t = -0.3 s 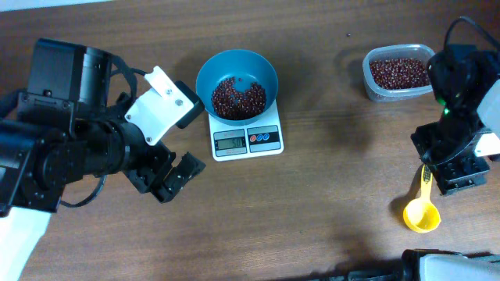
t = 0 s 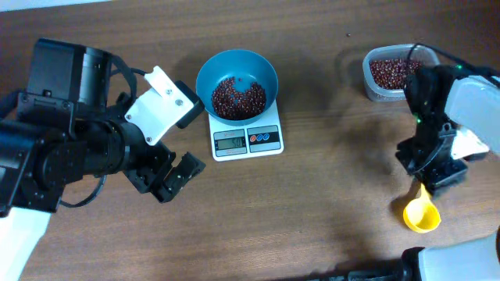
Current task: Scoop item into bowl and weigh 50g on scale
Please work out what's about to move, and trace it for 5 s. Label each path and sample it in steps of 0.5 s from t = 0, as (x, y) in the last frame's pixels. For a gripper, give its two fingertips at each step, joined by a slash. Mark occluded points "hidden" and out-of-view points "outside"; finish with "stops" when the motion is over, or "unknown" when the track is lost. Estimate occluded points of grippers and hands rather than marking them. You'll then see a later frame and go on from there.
yellow measuring scoop: (423, 205) (410, 174) (398, 144) (387, 123) (387, 129) stops
robot's left gripper: (164, 125)/(203, 166) (164, 125)/(203, 166) (164, 125)/(203, 167) (164, 125)/(203, 166) (164, 125)/(203, 166) (164, 125)/(203, 167) (164, 125)/(203, 166) (164, 125)/(203, 166) (164, 125)/(203, 166) (164, 125)/(203, 166) (143, 156)/(190, 189)
robot's right gripper: (415, 179)/(436, 201) (403, 199)/(404, 200) (391, 169)/(390, 169) (397, 101)/(374, 136) (427, 83)/(413, 131) (436, 100)/(442, 149) (395, 134)/(450, 132) (375, 124)/(430, 115) (361, 132)/(412, 122) stops

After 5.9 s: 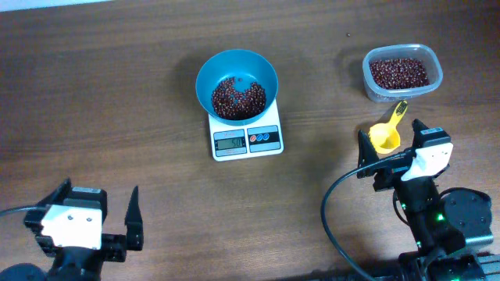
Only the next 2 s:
robot's left gripper: (70, 181)/(136, 187) (86, 165)/(144, 170) (81, 159)/(139, 159) stops

